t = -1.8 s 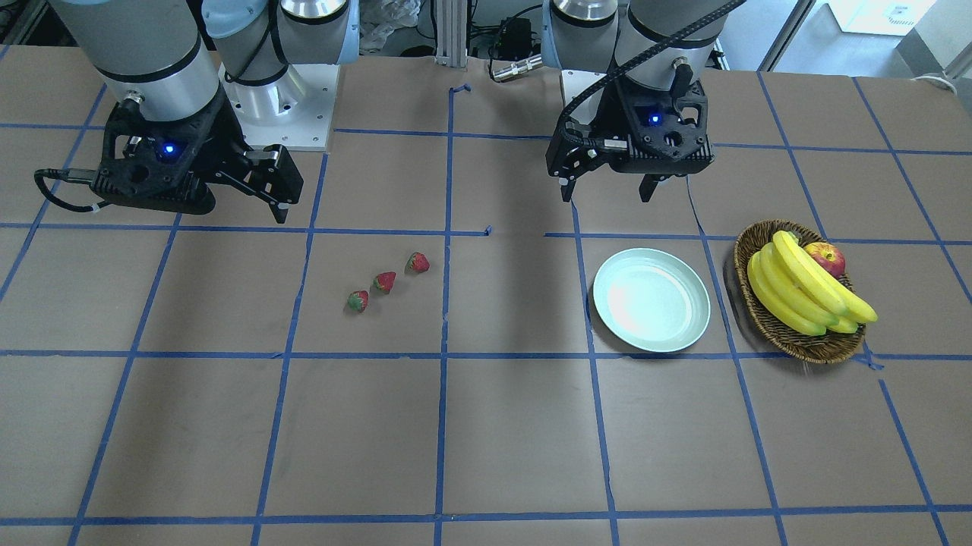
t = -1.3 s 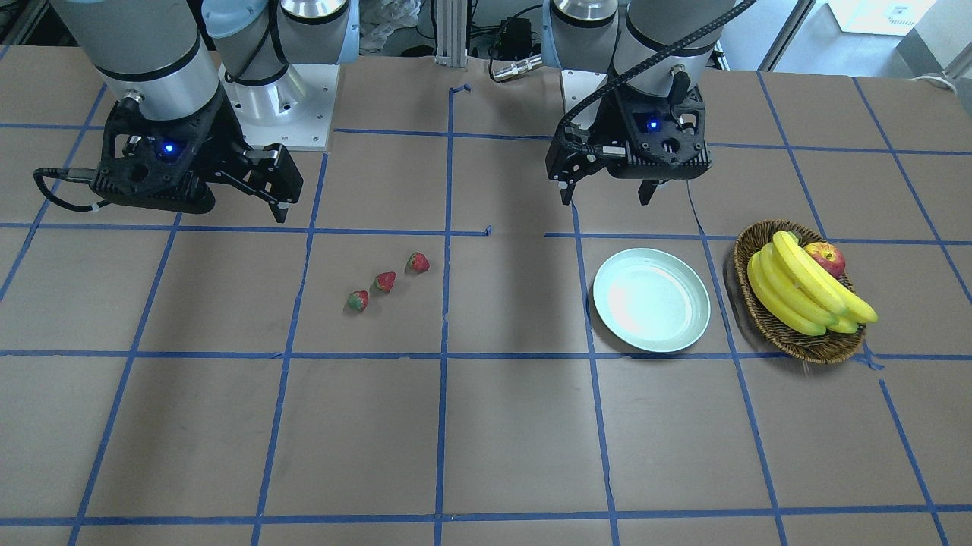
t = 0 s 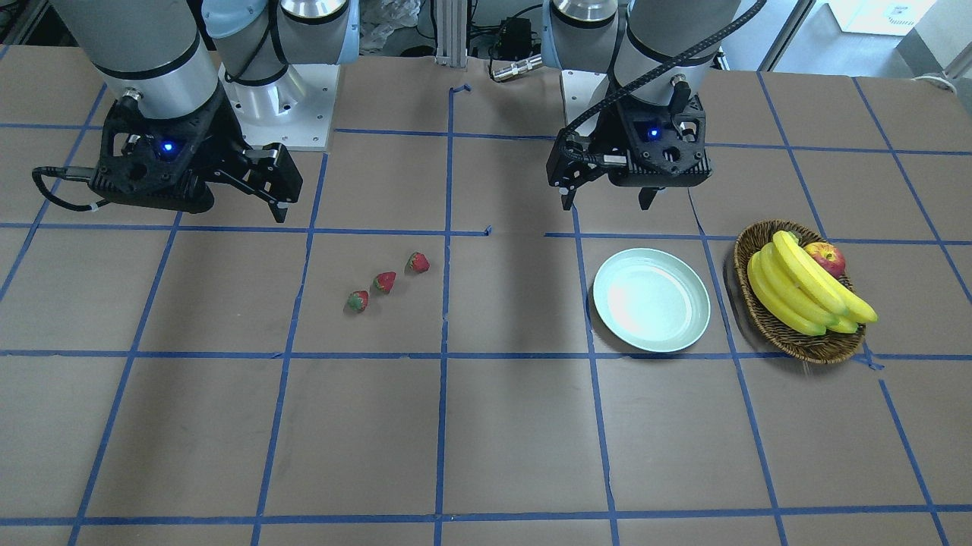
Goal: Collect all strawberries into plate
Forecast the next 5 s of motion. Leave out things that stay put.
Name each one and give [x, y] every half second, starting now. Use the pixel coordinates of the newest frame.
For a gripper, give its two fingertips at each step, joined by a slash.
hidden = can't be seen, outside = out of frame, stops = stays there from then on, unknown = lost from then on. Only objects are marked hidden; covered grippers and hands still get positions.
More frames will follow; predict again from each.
robot's right gripper: [280, 216]/[202, 207] [288, 234]/[213, 226] [315, 298]/[252, 291] [347, 322]/[292, 307] [371, 321]/[322, 303] [371, 315]/[328, 296] [367, 310]/[338, 297] [362, 307]/[345, 299] [368, 317]/[351, 310] [447, 305]/[428, 301] [496, 298]/[477, 297]

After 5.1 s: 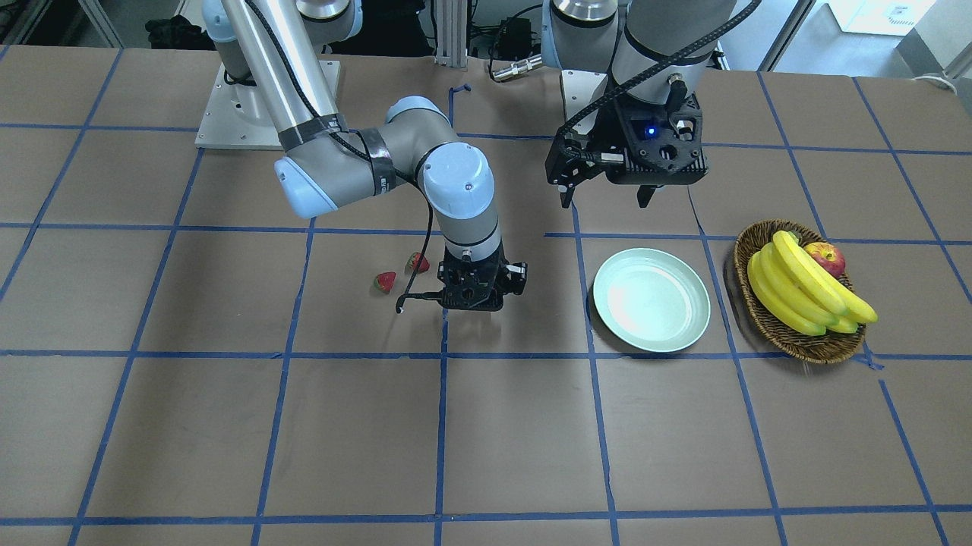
red strawberry: [384, 282] hidden hidden hidden [384, 282] [384, 282] [416, 282] [449, 282] [480, 283] [494, 286] [509, 289]
robot's right gripper: [498, 298]/[479, 297] [511, 294]/[469, 293] [447, 290]/[395, 279] [401, 287]/[356, 261] [398, 287]/[358, 259] [400, 286]/[367, 263] [391, 280]/[377, 271] [413, 293]/[399, 284] [497, 279]/[480, 276] [534, 288]/[518, 287] [538, 296]/[511, 294]

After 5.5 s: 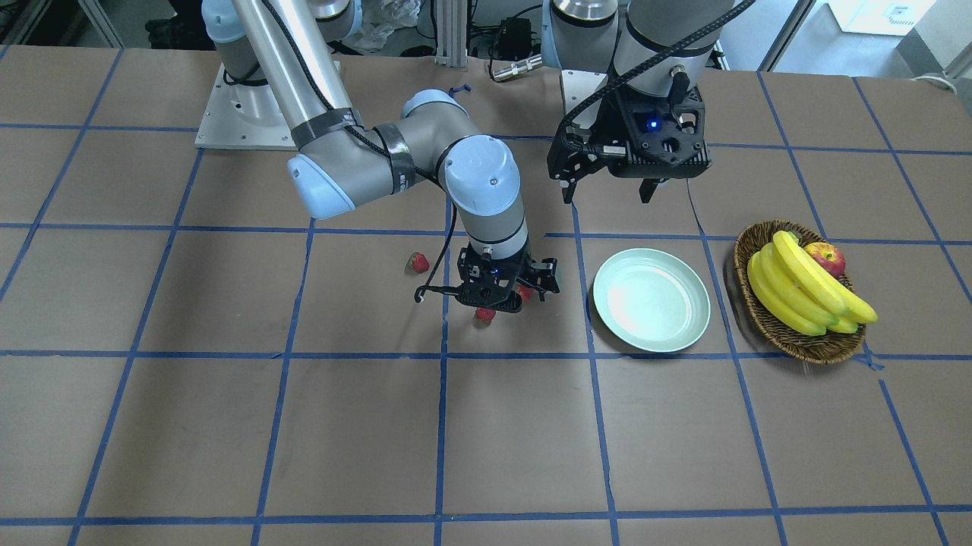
red strawberry: [418, 262] [418, 262] [418, 262] hidden hidden hidden hidden hidden [501, 296] [498, 291] [495, 287]
robot's right gripper: [541, 295]/[490, 287] [493, 281]/[442, 269] [461, 267]/[413, 256] [449, 260]/[402, 250] [434, 258]/[409, 253] [429, 259]/[417, 256] [453, 262]/[441, 260] [499, 259]/[487, 258] [507, 265]/[485, 264] [489, 272]/[438, 265] [414, 261]/[355, 250]

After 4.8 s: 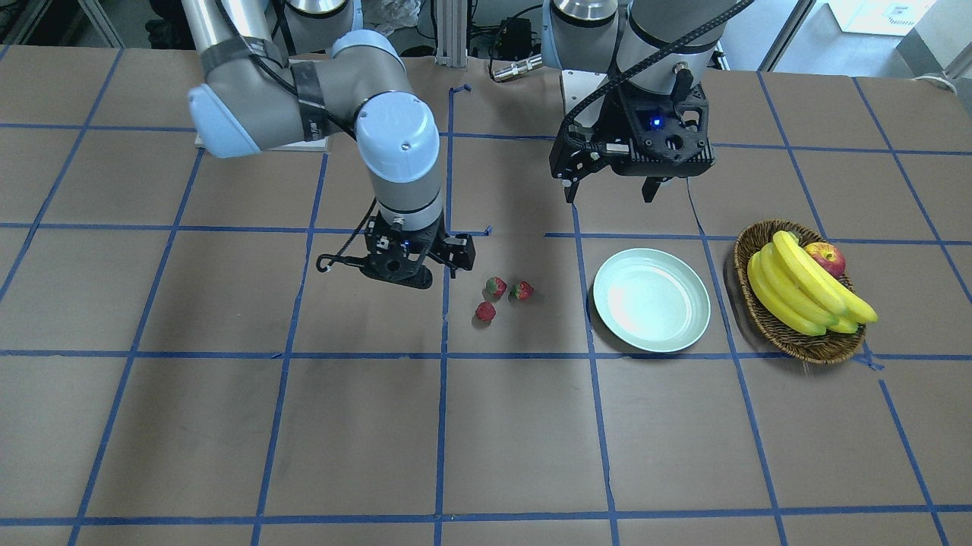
robot's left gripper: [642, 197]/[572, 199] [640, 197]/[570, 199] [640, 198]/[570, 200] [647, 207]/[574, 208] [648, 206]/[574, 207] [630, 219]/[560, 222] [585, 236]/[527, 245] [559, 250]/[516, 276] [540, 279]/[516, 318] [537, 294]/[523, 335] [533, 284]/[526, 326]
robot's right gripper: [451, 271]/[397, 260] [357, 237]/[293, 225] [302, 205]/[230, 190] [313, 206]/[237, 198] [313, 196]/[233, 195] [313, 193]/[233, 192] [313, 194]/[233, 193] [314, 196]/[234, 194] [312, 197]/[232, 195] [298, 203]/[215, 200] [292, 201]/[209, 197]

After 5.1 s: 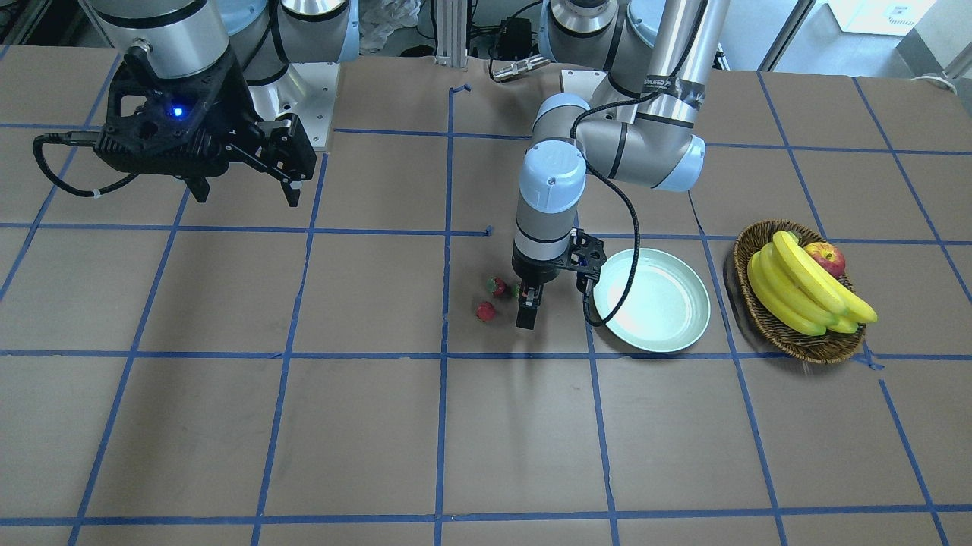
robot's left gripper: [533, 283]/[526, 326] [531, 281]/[523, 321] [528, 293]/[523, 311] [529, 292]/[524, 306] [591, 290]/[586, 305] [660, 291]/[655, 307] [661, 277]/[646, 319] [588, 279]/[557, 316] [535, 276]/[485, 288] [524, 275]/[479, 276] [518, 283]/[480, 284]

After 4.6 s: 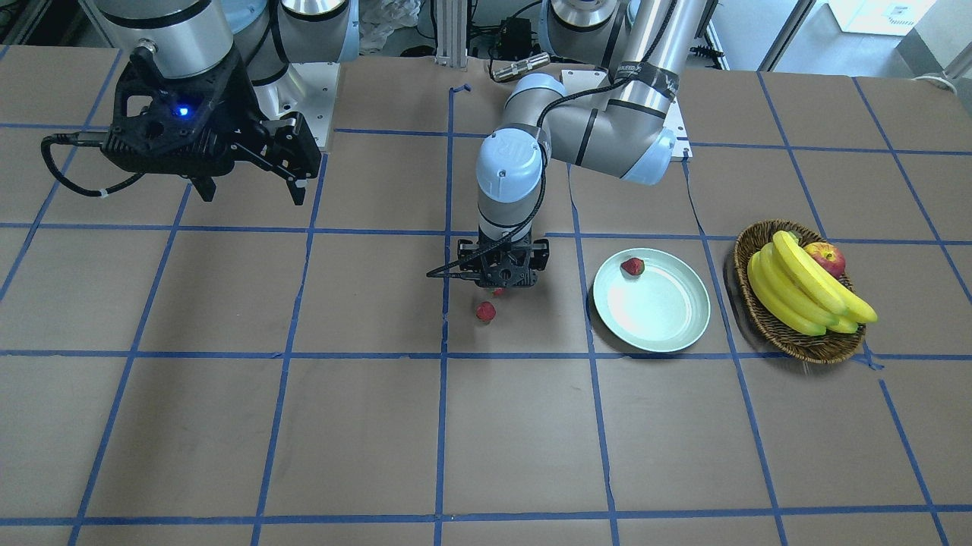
red strawberry: [495, 287] hidden hidden hidden hidden hidden [690, 293] [682, 292] [667, 290] [652, 288] [652, 288]
robot's left gripper: [523, 276]/[479, 277] [518, 285]/[479, 285] [514, 288]/[482, 288] [508, 289]/[489, 289] [542, 277]/[523, 278] [641, 279]/[622, 282] [681, 275]/[654, 278] [676, 272]/[626, 281] [602, 292]/[551, 299] [532, 309]/[484, 315] [508, 315]/[465, 319]

